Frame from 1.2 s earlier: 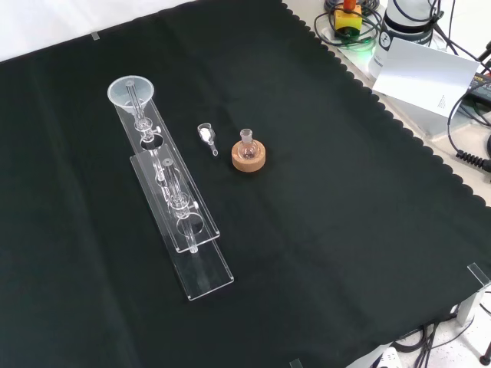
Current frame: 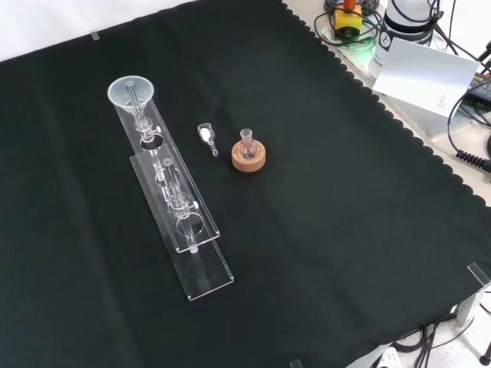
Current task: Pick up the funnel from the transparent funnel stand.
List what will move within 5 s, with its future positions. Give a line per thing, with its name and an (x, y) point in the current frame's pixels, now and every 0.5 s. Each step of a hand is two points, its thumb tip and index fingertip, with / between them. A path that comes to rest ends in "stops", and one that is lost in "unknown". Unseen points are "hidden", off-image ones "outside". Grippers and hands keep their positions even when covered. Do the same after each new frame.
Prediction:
white five-fingered robot hand: outside outside outside outside (164, 20)/(93, 10) (160, 46)/(90, 35) (169, 64)/(96, 61) (175, 81)/(99, 83) (173, 86)/(97, 89) (172, 90)/(95, 93) (170, 94)/(94, 97)

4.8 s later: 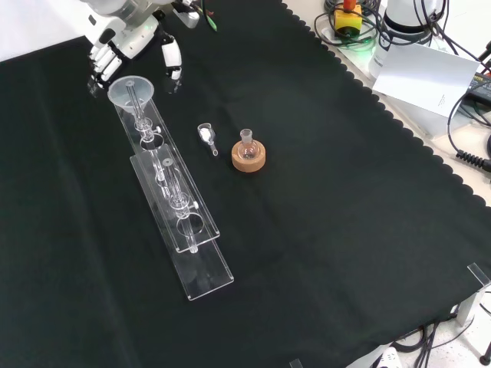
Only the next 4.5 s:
translucent plastic funnel: (132, 97) (132, 97) (131, 97) (132, 96) (134, 95) (138, 92) (137, 84) (137, 67) (147, 43) (163, 27)
white five-fingered robot hand: (171, 93)/(94, 96) (170, 95)/(94, 100) (172, 99)/(96, 105) (172, 101)/(97, 107) (170, 99)/(97, 104) (169, 97)/(102, 102) (166, 88)/(101, 92) (167, 73)/(99, 73) (177, 53)/(108, 47) (193, 36)/(124, 27)

